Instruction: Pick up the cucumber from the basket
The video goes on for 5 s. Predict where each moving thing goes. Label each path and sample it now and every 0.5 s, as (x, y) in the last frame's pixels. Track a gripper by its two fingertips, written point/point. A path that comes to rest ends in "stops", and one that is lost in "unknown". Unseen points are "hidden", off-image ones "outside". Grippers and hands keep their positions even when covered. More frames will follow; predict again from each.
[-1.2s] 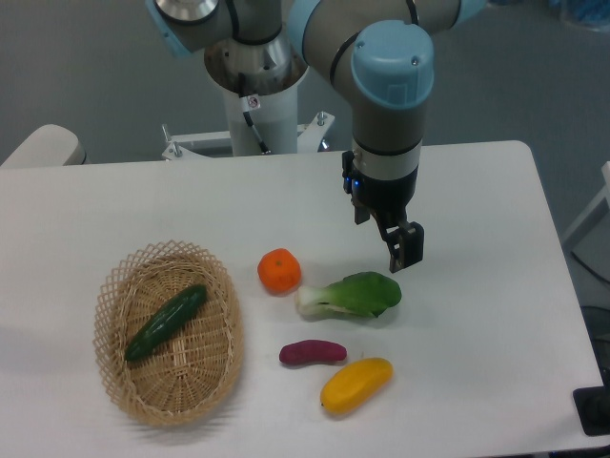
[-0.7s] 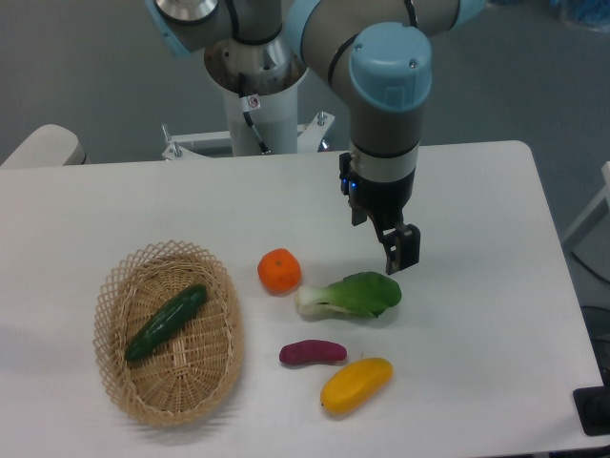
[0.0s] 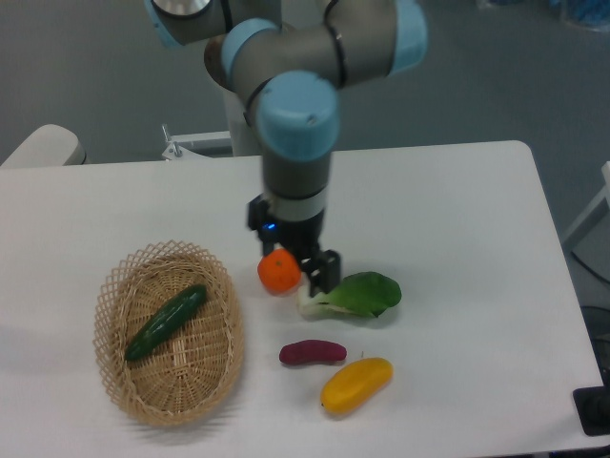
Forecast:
dark green cucumber: (166, 323) (166, 323) (166, 323) (166, 323) (166, 323) (165, 323) (164, 326) (163, 328) (208, 325) (292, 318) (385, 298)
gripper: (312, 292)/(269, 254) (255, 307)/(212, 273) (215, 322)/(172, 292) (199, 311)/(159, 281) (186, 326)/(146, 299) (185, 328)/(146, 301) (179, 327)/(156, 310) (174, 325)/(161, 315) (187, 340)/(174, 329) (298, 322)/(284, 310) (402, 303)/(387, 289)

